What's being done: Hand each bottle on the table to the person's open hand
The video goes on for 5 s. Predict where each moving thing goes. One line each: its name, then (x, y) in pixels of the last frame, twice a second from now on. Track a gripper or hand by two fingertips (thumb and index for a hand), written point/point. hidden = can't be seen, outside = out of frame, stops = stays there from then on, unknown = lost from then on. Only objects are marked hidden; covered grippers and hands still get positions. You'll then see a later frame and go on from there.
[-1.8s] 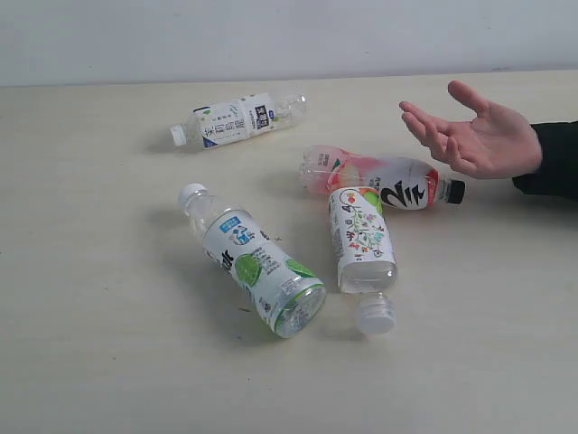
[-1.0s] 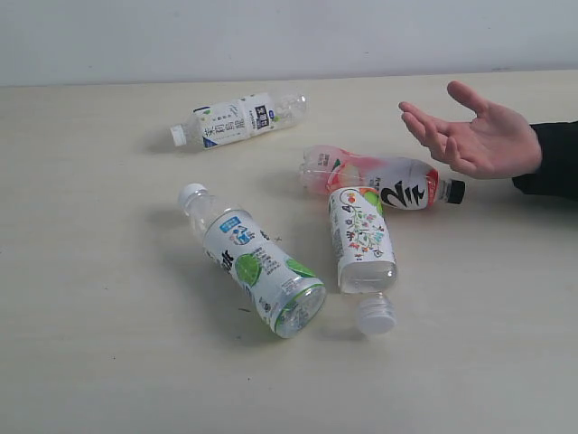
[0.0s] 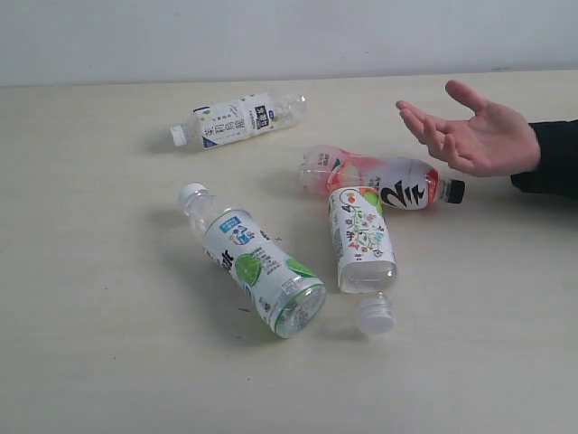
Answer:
lime-label bottle: (255, 261) (255, 261) (255, 261) (255, 261) (255, 261) (255, 261) (255, 261) (258, 259) (260, 258) (260, 258) (298, 242)
robot's left gripper: outside outside outside (90, 134)/(90, 134) (252, 164)/(247, 172) (284, 205)/(227, 256) (295, 216)/(239, 266) (299, 241)/(245, 287) (288, 229)/(239, 276) (284, 242)/(241, 284) (298, 214)/(255, 250)

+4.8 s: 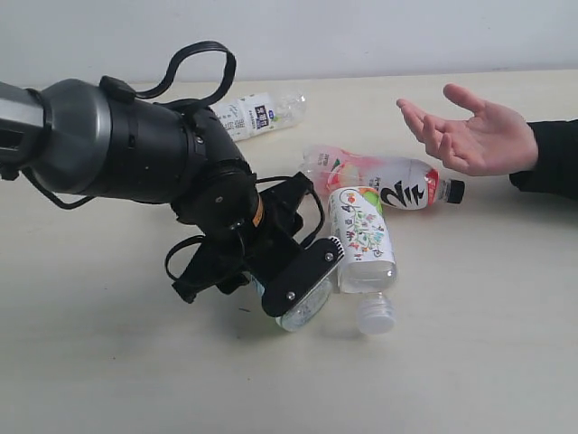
lime-label bottle: (260, 258) (356, 218) (452, 178) (528, 146) (506, 168) (506, 170) (506, 172) (506, 172) (492, 173) (498, 167) (519, 157)
person's hand: (446, 88)/(398, 101) outside outside outside (472, 124)/(424, 155) (486, 133)/(435, 170) (489, 134)/(438, 172) (492, 135)/(442, 173) (489, 136)/(440, 169) (499, 127)/(444, 158) (518, 114)/(453, 141)
robot's left gripper: (285, 243)/(246, 279) (308, 169)/(256, 207) (449, 169)/(382, 209) (537, 137)/(467, 165) (545, 146)/(485, 172) (515, 160)/(461, 184) (515, 159)/(461, 185) (522, 154)/(453, 190) (504, 133)/(431, 169) (521, 74)/(443, 133) (424, 44)/(417, 140)

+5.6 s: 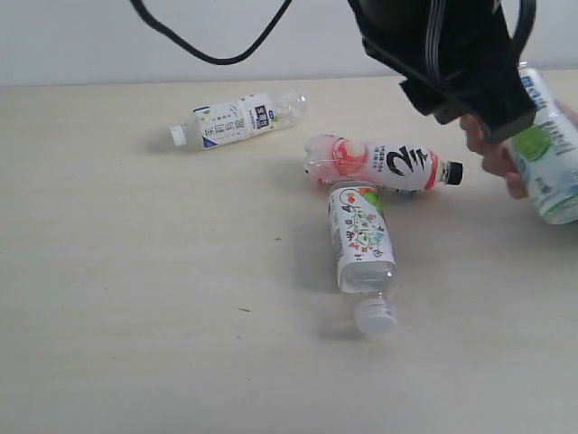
person's hand: (540, 98)/(464, 122) outside outside outside (538, 125)/(520, 148) (522, 145)/(508, 168) (531, 120)/(495, 152) (518, 94)/(465, 132) (432, 72)/(377, 107) (432, 75)/(379, 107) (433, 76)/(382, 105)
robot's left gripper: (414, 59)/(452, 115) (340, 124)/(341, 126) (166, 148)/(167, 150) (134, 185)/(135, 188) (122, 230)/(122, 232) (53, 197)/(54, 200) (51, 195)/(52, 198) (51, 195)/(52, 197) (43, 185)/(44, 189) (117, 3)/(118, 5) (208, 17)/(208, 18)

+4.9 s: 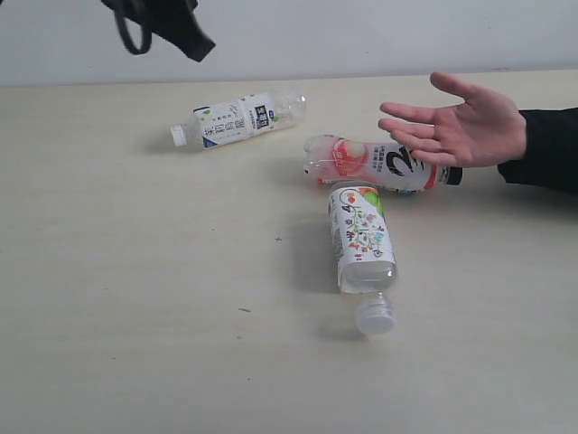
clear bottle with white and blue label: (239, 120) (239, 120) (239, 120) (239, 120) (239, 120) (238, 119) (237, 117) (235, 113) (233, 108) (220, 63) (191, 71)
person's hand: (433, 77)/(381, 107) (435, 74)/(387, 100) (435, 75)/(389, 99) stops
robot's left gripper: (192, 9)/(193, 10) (256, 64)/(256, 64) (227, 74)/(231, 100) (243, 81)/(248, 127) (240, 90)/(245, 136) (241, 92)/(246, 137) (241, 95)/(245, 140) (238, 102)/(240, 141) (234, 98)/(237, 137) (211, 47)/(235, 84) (172, 66)/(213, 94)

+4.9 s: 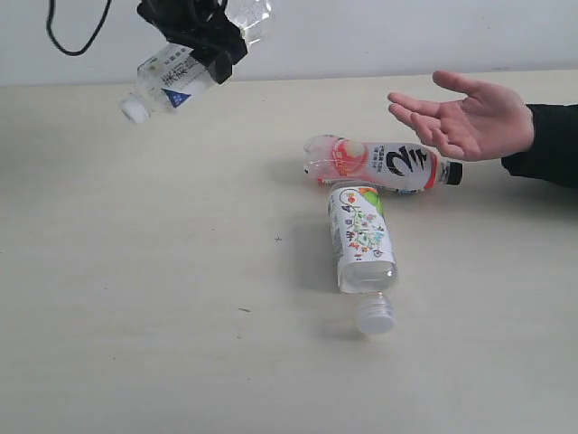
clear bottle with white and blue label: (199, 56) (162, 132) (244, 104) (432, 124) (488, 125) (481, 138) (482, 141) (482, 135) (483, 129) hidden hidden
person's hand: (434, 75)/(389, 96) (435, 74)/(389, 97) (436, 80)/(389, 108) outside outside (449, 92)/(404, 119) (455, 93)/(410, 121) (465, 88)/(419, 118) (475, 83)/(428, 114) outside outside
robot's left gripper: (183, 49)/(222, 79) (147, 121)/(198, 144) (230, 87)/(267, 147) (455, 61)/(411, 143) (534, 86)/(468, 127) (505, 126)/(446, 158) (499, 132)/(442, 164) (501, 128)/(437, 170) (506, 75)/(438, 131) (394, 10)/(391, 34) (320, 78)/(321, 79)

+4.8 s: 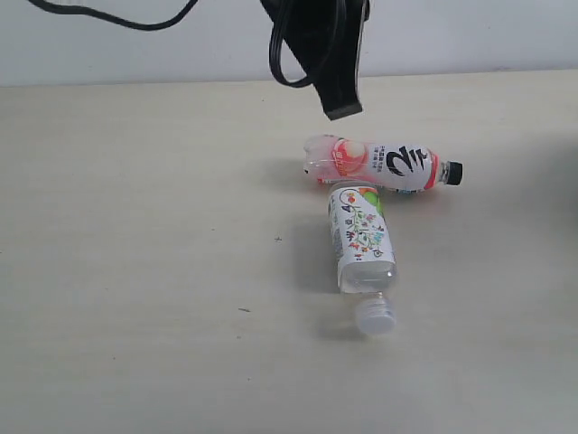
person's hand: outside outside outside outside outside outside (479, 38)/(424, 62) (456, 80)/(406, 110) (451, 88)/(401, 120) stops
robot's left gripper: (338, 45)/(338, 46) (313, 86)/(314, 87) (238, 138)/(239, 139) (162, 290)/(163, 292) (128, 303)/(129, 305) (100, 313)/(100, 314) outside outside outside stops

